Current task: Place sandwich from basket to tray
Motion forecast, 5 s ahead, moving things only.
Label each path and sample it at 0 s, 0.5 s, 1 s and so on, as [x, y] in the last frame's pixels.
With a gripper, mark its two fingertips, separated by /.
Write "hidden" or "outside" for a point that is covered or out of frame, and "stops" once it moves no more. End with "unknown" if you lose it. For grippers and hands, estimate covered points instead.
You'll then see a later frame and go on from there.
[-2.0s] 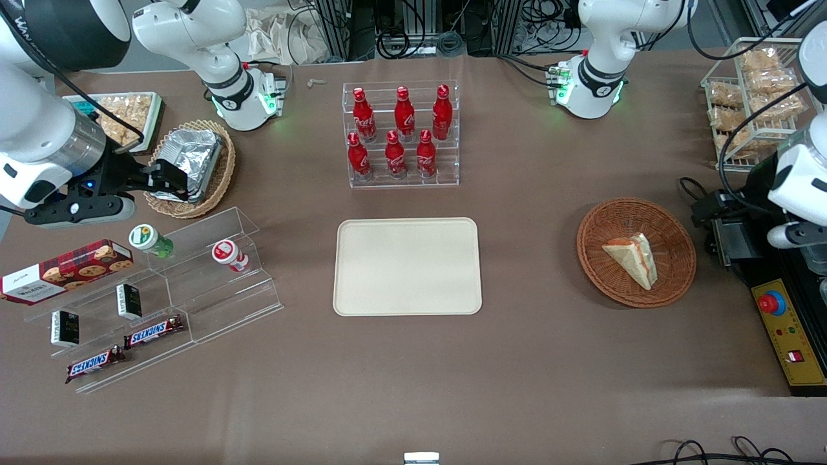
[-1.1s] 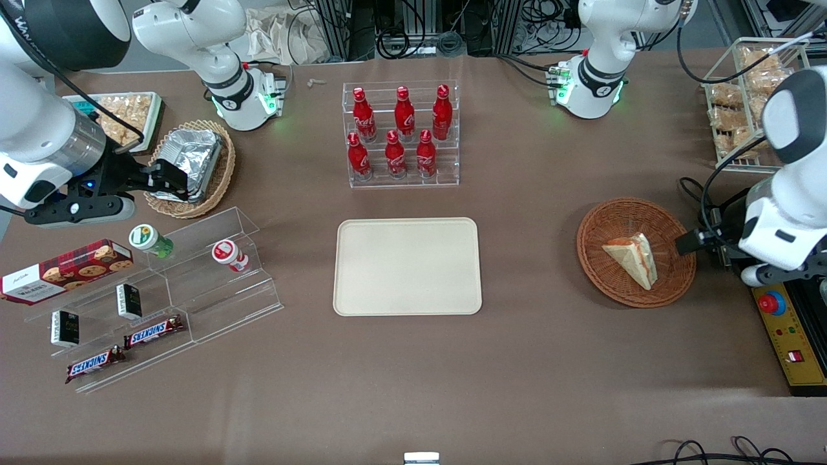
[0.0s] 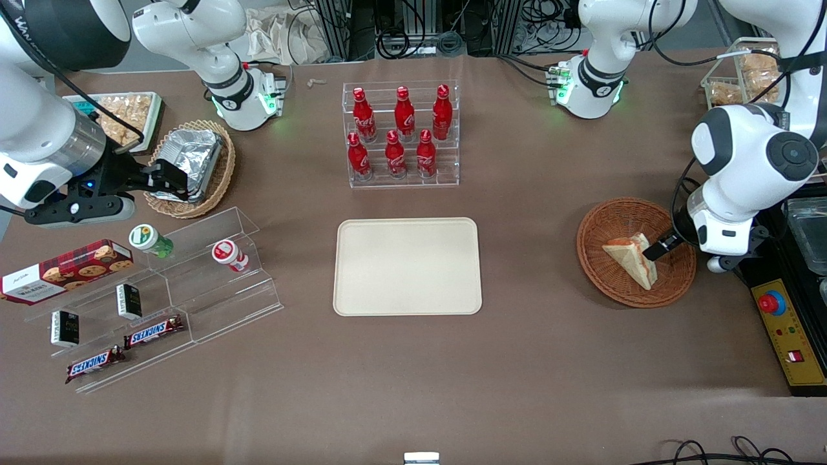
wrapped triangular sandwich: [634, 258] [634, 258] [634, 258] [634, 258] [634, 258] [634, 258] [634, 258] [633, 257] [631, 255] [651, 249] [633, 251]
gripper: [648, 257]/[674, 235] [641, 259]/[665, 236] [636, 260]/[659, 238] [631, 263]/[653, 241] [627, 265]/[648, 243] [626, 264]/[647, 243] [625, 263]/[641, 246] [627, 260]/[635, 252] [626, 255]/[631, 250] [646, 245]/[652, 241] [652, 241]/[660, 238]

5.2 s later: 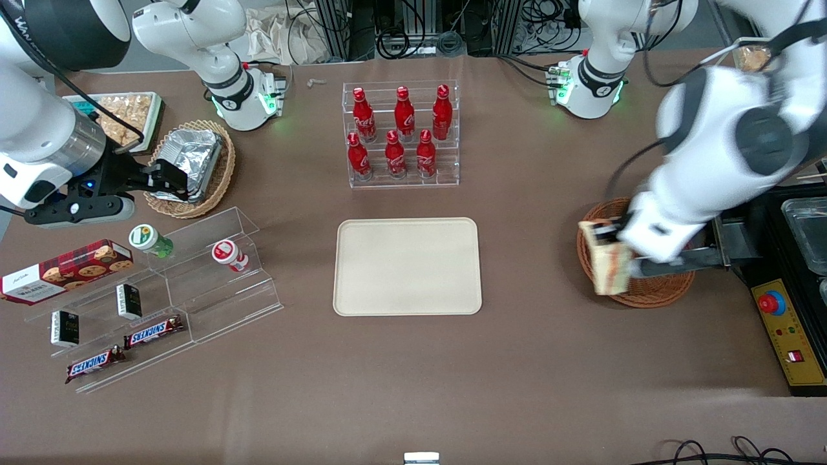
wrapped triangular sandwich: [607, 256] [495, 274] hidden hidden hidden hidden hidden [455, 280] stops
gripper: [604, 245]/[612, 243] [498, 259]/[506, 260] [471, 276]/[478, 277] [462, 276]/[468, 276] [451, 273]/[458, 273] [454, 271]/[460, 271] [447, 271]/[469, 271] [445, 276]/[480, 275] [510, 300]/[548, 291] [581, 279]/[623, 267] [627, 245]/[669, 229]

